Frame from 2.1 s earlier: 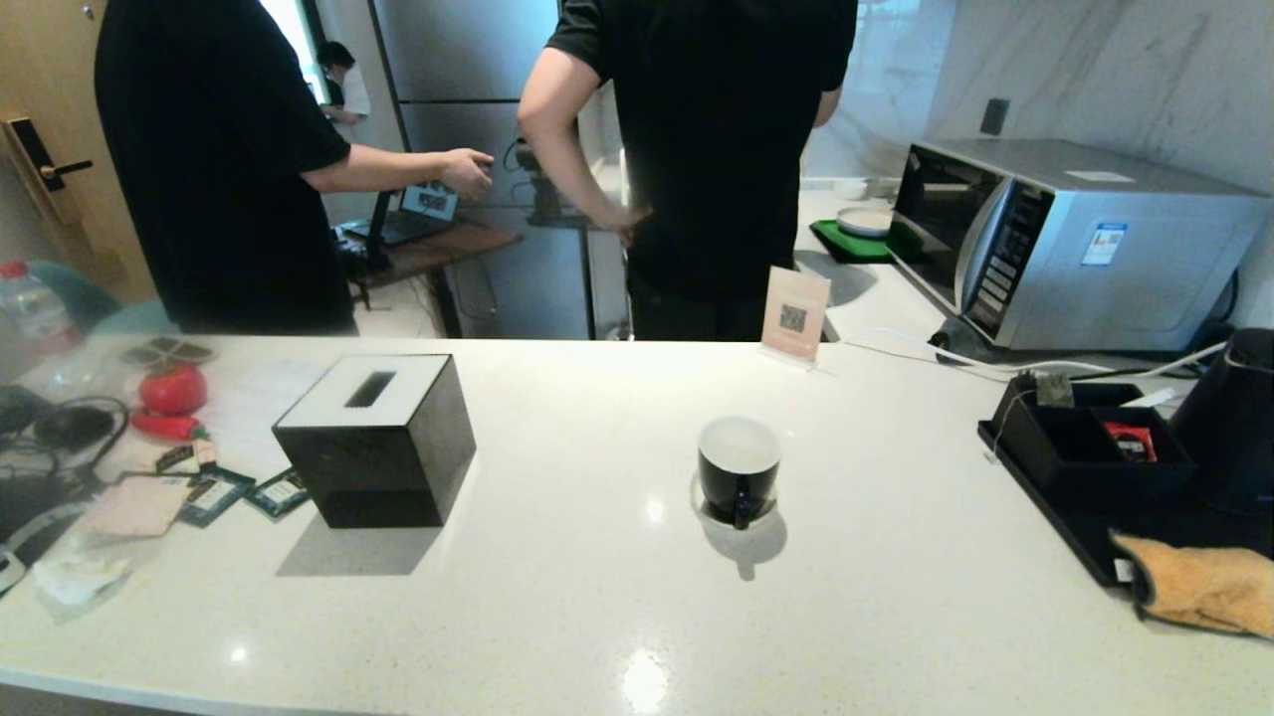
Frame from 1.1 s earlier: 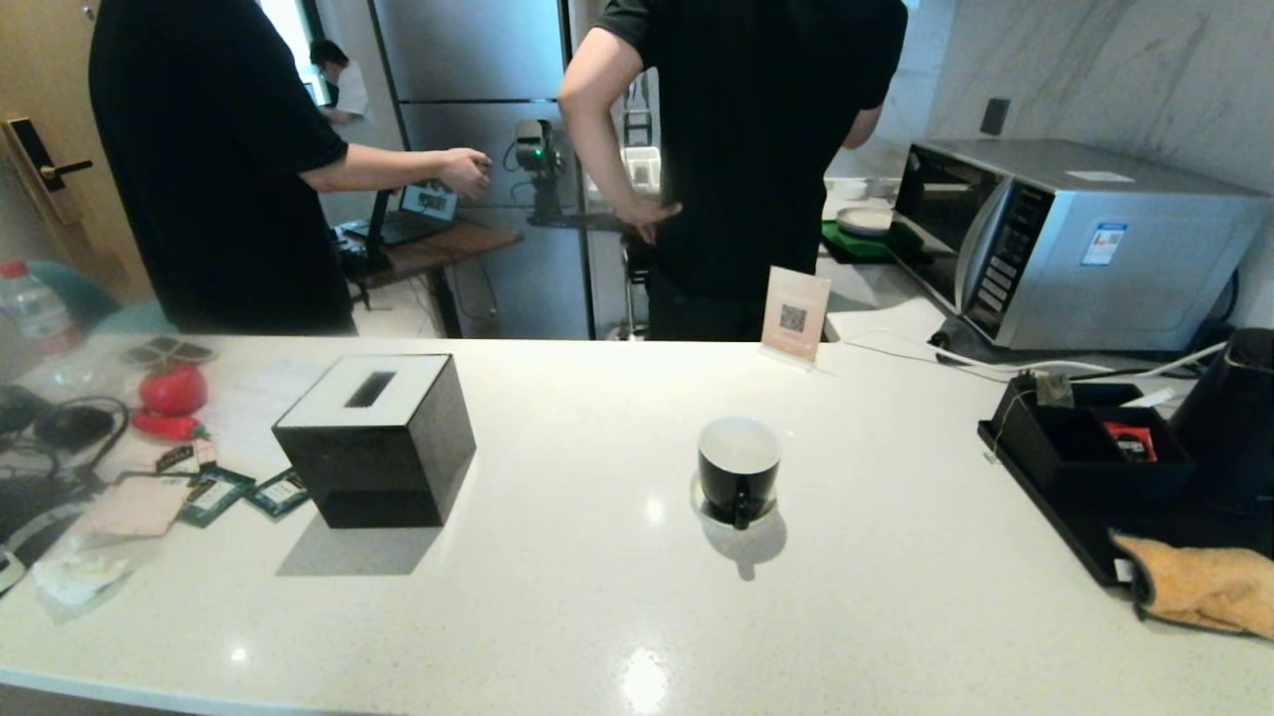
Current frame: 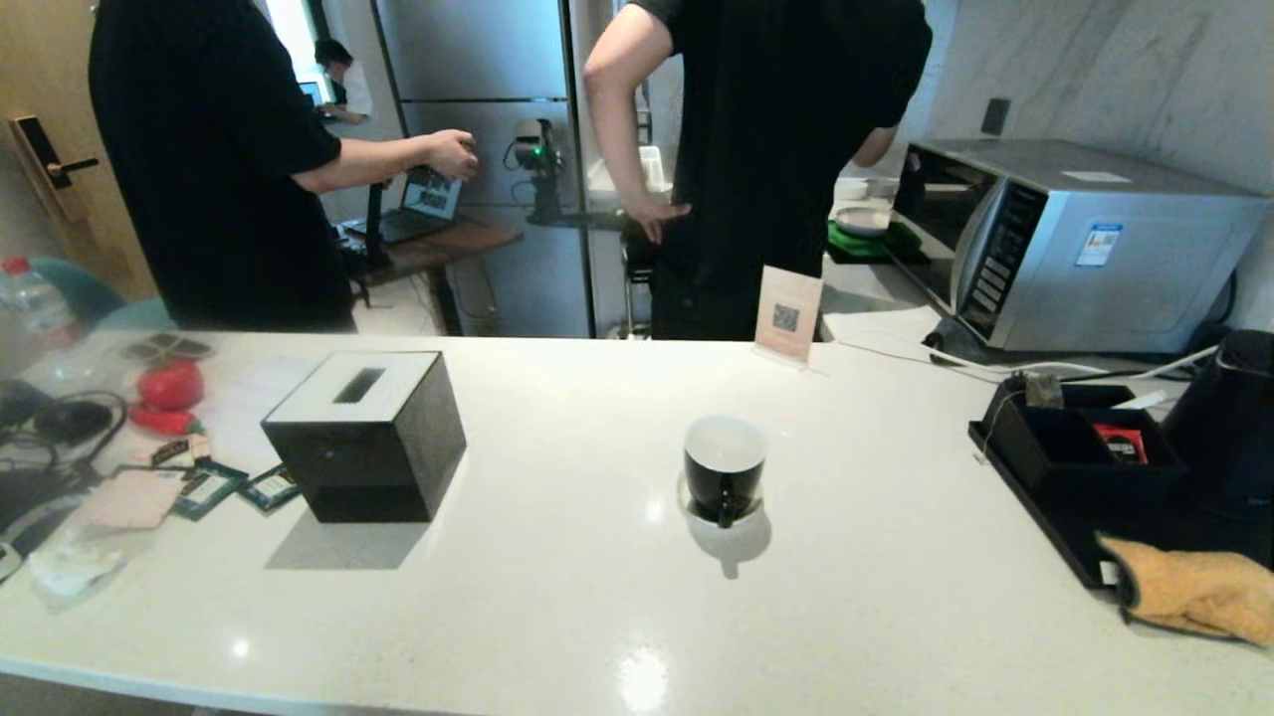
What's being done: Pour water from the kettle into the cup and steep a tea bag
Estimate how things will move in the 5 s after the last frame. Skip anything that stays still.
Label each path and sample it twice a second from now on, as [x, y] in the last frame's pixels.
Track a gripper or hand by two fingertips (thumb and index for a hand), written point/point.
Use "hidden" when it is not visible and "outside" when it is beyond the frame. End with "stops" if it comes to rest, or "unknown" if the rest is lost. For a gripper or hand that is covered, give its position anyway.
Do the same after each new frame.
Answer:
black electric kettle: [1232, 424] [1183, 422] [1166, 422] stops
person's right hand on the left: [472, 137]/[478, 161] [429, 130]/[435, 154] [416, 145]/[422, 169] [428, 161]/[432, 183] [440, 177]/[442, 197] [442, 175]/[444, 195] [445, 178]/[446, 197] [448, 182]/[448, 200] [452, 185]/[450, 203] [448, 174]/[448, 193] [441, 163]/[444, 183]
person's left hand on the right: [689, 209]/[659, 241] [626, 216]/[610, 246] [603, 209]/[591, 239] [595, 206]/[582, 236] [587, 203]/[573, 233] stops

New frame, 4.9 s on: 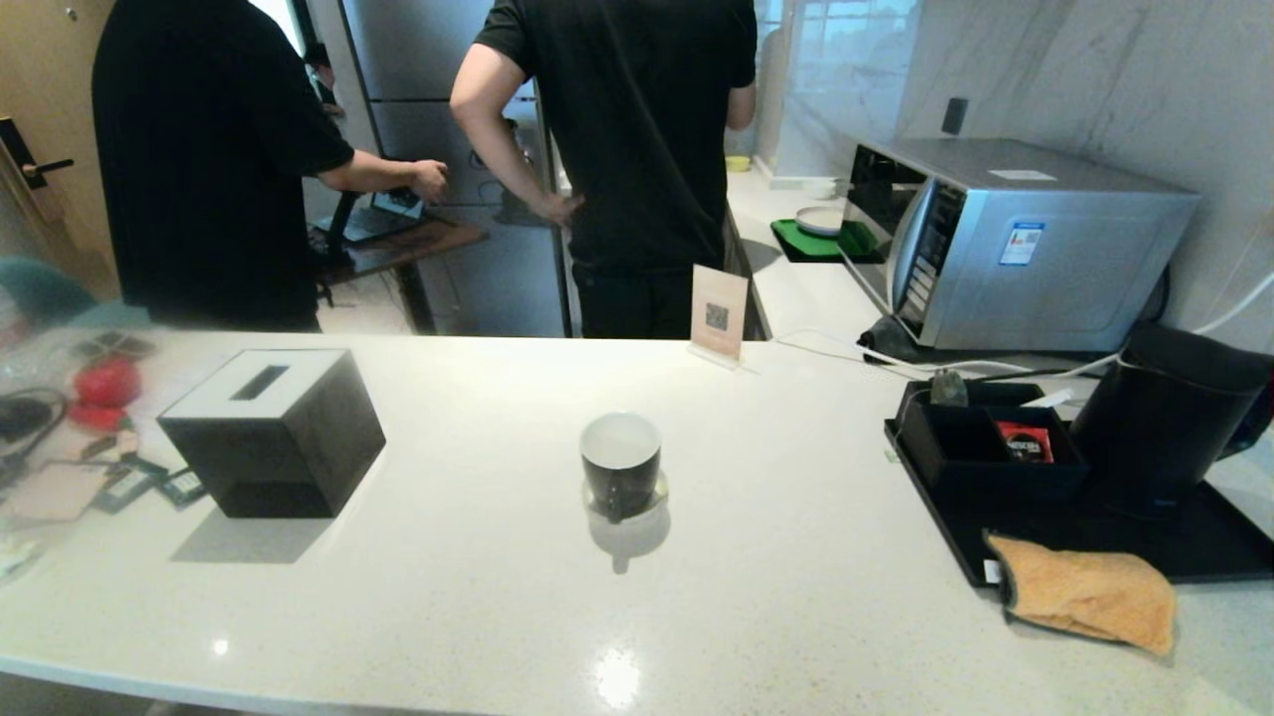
person's right hand on the left: [444, 165]/[446, 185] [425, 150]/[434, 172] [406, 135]/[422, 159] [385, 131]/[406, 155] [359, 130]/[387, 153] [344, 132]/[378, 153] [356, 132]/[384, 154] [397, 130]/[407, 155] [413, 152]/[413, 177] [418, 160]/[417, 184] [422, 169]/[420, 192]
person's left hand on the right: [581, 201]/[567, 231] [583, 202]/[569, 231] [585, 203]/[571, 231] [587, 203]/[573, 231] [588, 205]/[574, 233] [589, 205]/[575, 233] [589, 205]/[575, 233] [587, 205]/[573, 233] [590, 205]/[576, 233] [600, 207]/[586, 236] [609, 208]/[595, 238]
robot's right gripper: outside outside outside [1262, 434]/outside [1253, 414]/outside [1230, 399]/outside [1228, 390]/outside [1223, 393]/outside [1219, 389]/outside [1213, 379]/outside [1200, 372]/outside

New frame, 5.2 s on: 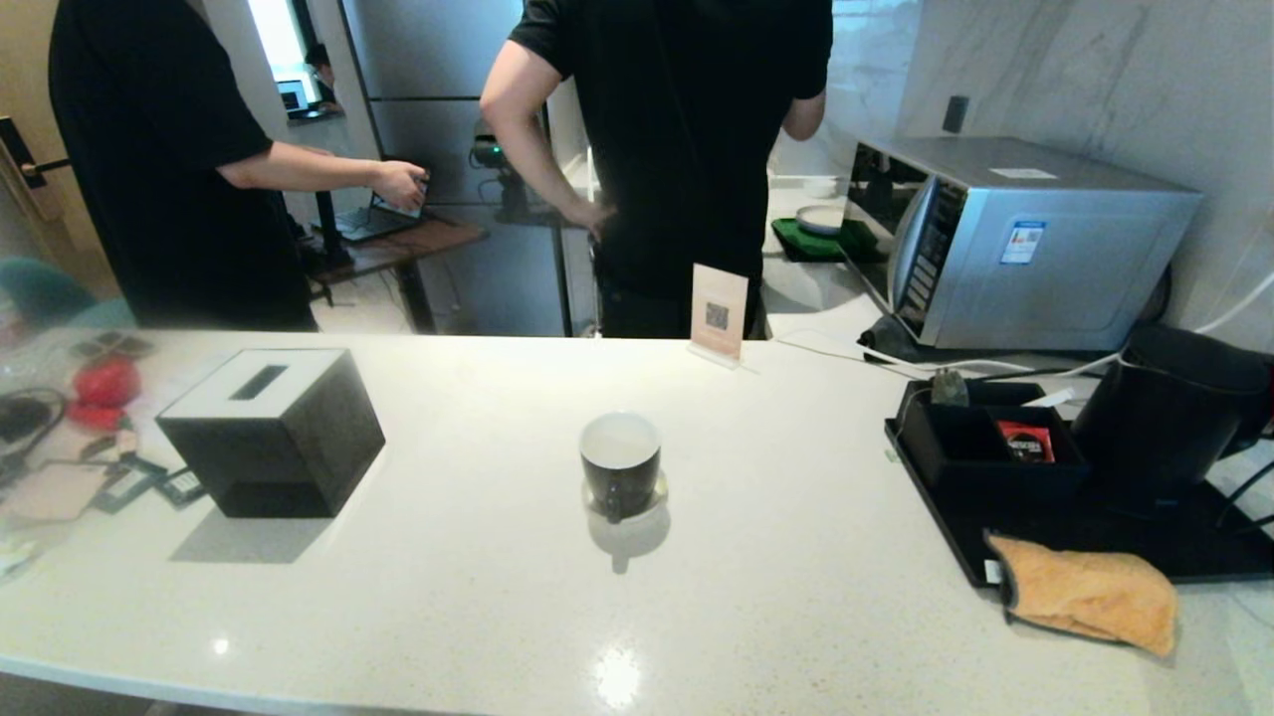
black electric kettle: [1166, 422] [1170, 418] [1175, 414] [1177, 411] [1180, 402] [1193, 382] [1205, 345] [1174, 312] [1116, 284] [1018, 297] [915, 324]
person's right hand on the left: [424, 173]/[422, 195] [417, 158]/[418, 182] [408, 134]/[412, 160] [415, 143]/[418, 166] [427, 165]/[428, 185] [438, 168]/[438, 188] [446, 172]/[446, 190] [450, 175]/[450, 193] [455, 178]/[455, 196] stops
person's left hand on the right: [613, 209]/[599, 239] [619, 211]/[602, 242] [616, 210]/[600, 240] [601, 207]/[587, 235] [575, 205]/[562, 232] [575, 201]/[562, 229] [592, 198]/[579, 229] [600, 198]/[586, 229] stops
robot's right gripper: [1198, 373]/outside [1214, 373]/[1266, 382] [1231, 375]/[1253, 379] [1233, 370]/[1256, 374] [1250, 357]/[1272, 361] outside outside outside [1199, 211]/[1224, 214] [1077, 213]/[1105, 214] [989, 249]/[1019, 247]

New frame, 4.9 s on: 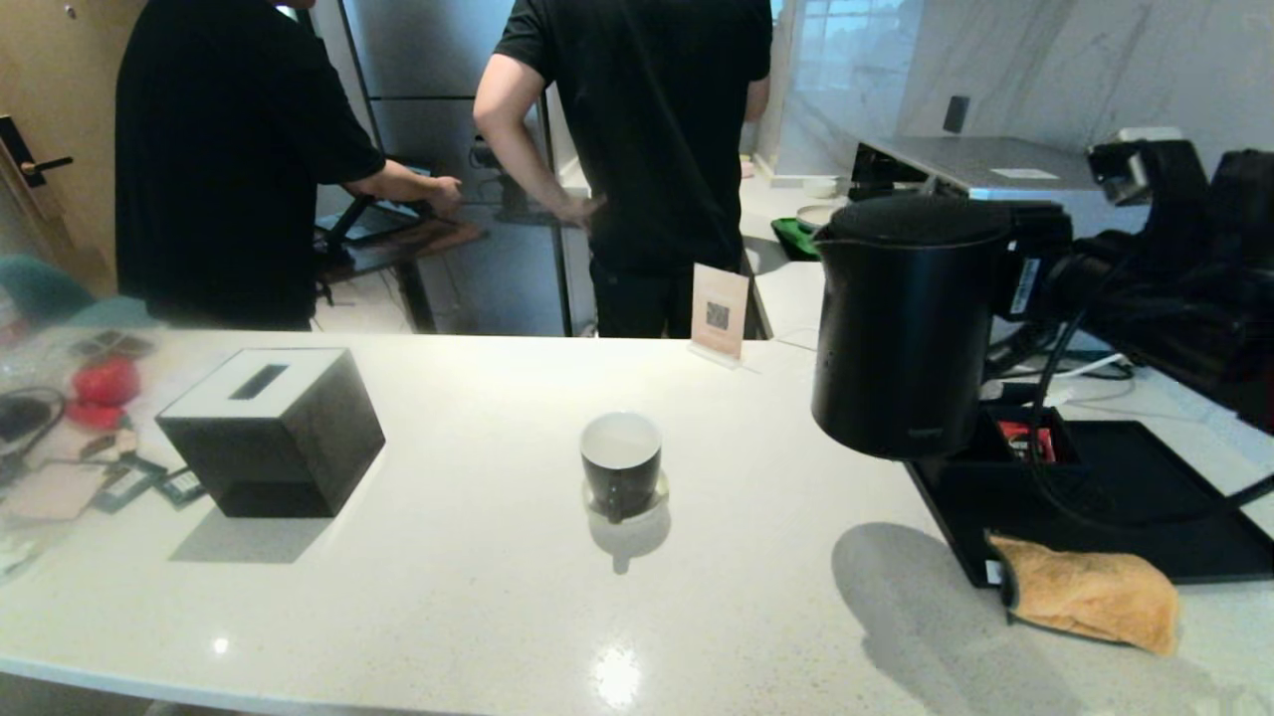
black electric kettle: [920, 322] [881, 337] [837, 343] [801, 353] [786, 359] [770, 366] [756, 373] [750, 382] [744, 390] [738, 397] [733, 402]
person's right hand on the left: [460, 183]/[458, 201] [455, 176]/[455, 194] [446, 164]/[446, 184] [431, 143]/[436, 167] [423, 136]/[429, 159] [415, 129]/[422, 152] [406, 123]/[415, 145] [394, 117]/[410, 140] [381, 111]/[404, 136] [383, 104]/[406, 131] [410, 104]/[424, 133]
person's left hand on the right: [605, 199]/[589, 229] [605, 199]/[589, 229] [603, 199]/[587, 229] [601, 199]/[587, 229] [600, 199]/[587, 228] [600, 199]/[587, 227] [600, 199]/[588, 227] [608, 196]/[594, 225] [616, 193]/[601, 224] [624, 189]/[606, 221] [630, 183]/[610, 216]
robot's right gripper: [996, 244]/[1026, 243] [957, 262]/[987, 260] [912, 260]/[940, 254] [867, 256]/[894, 247] [848, 268]/[874, 257] [823, 276]/[847, 264] [802, 273]/[826, 258] [788, 281]/[810, 265] [783, 285]/[803, 267] [766, 289]/[785, 271] [758, 293]/[776, 275]

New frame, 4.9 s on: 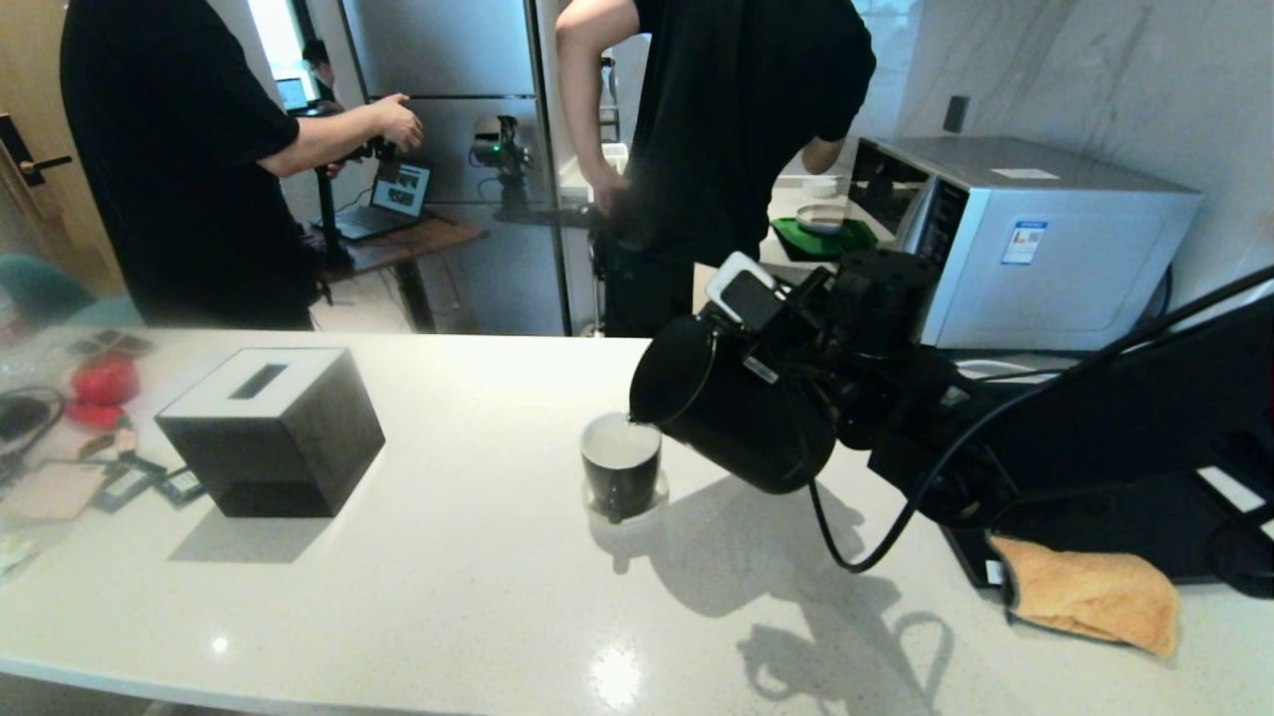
black electric kettle: [733, 400] [731, 401] [728, 395] [725, 389] [724, 387] [723, 386] [725, 384] [721, 375] [721, 366] [720, 355] [742, 338]
person's right hand on the left: [406, 97]/[420, 127] [417, 117]/[430, 144] [424, 129]/[433, 156] [431, 141]/[437, 167] [434, 145]/[439, 171] [436, 147]/[440, 173] [438, 149]/[442, 175] [438, 149]/[442, 175] [434, 143]/[438, 169] [413, 123]/[421, 153] [390, 115]/[402, 143]
robot's right gripper: [759, 292]/[777, 273] [757, 292]/[774, 273] [755, 292]/[770, 273] [745, 275]/[759, 256] [745, 272]/[759, 254] [745, 272]/[759, 253] [747, 270]/[761, 252] [749, 264]/[765, 246] [756, 253]/[773, 235] [766, 245]/[786, 228] [802, 230]/[824, 215]

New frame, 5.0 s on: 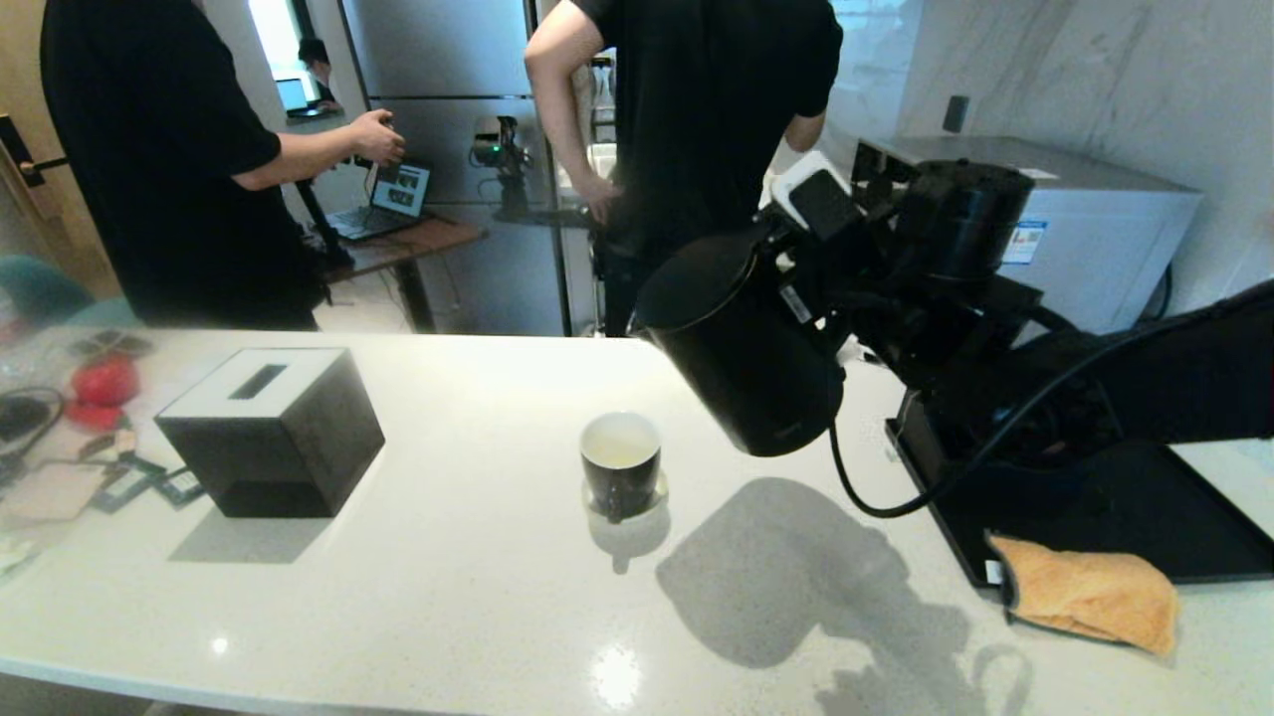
black electric kettle: [742, 338] [789, 300] [894, 259] [1034, 259] [1160, 302] [1230, 371] [1227, 405] [1213, 420] [1198, 432] [1186, 440] [1182, 436]
person's right hand on the left: [390, 115]/[402, 143] [359, 119]/[379, 147] [340, 147]/[364, 175] [324, 172]/[352, 198] [322, 183]/[352, 209] [322, 181]/[356, 207] [314, 301]/[323, 316] [358, 232]/[365, 240] [411, 133]/[419, 133] [465, 57]/[478, 45] [506, 68]/[539, 36]
person's left hand on the left: outside [310, 181]/[307, 195] outside outside outside outside outside outside outside outside [376, 99]/[396, 113]
person's left hand on the right: [621, 191]/[605, 223] [617, 131]/[613, 157] outside outside outside outside outside outside outside outside [547, 205]/[551, 231]
robot's right gripper: [802, 230]/[824, 215] [866, 200]/[892, 188] [978, 182]/[1008, 176] [1131, 196]/[1166, 195] outside outside outside outside outside outside outside

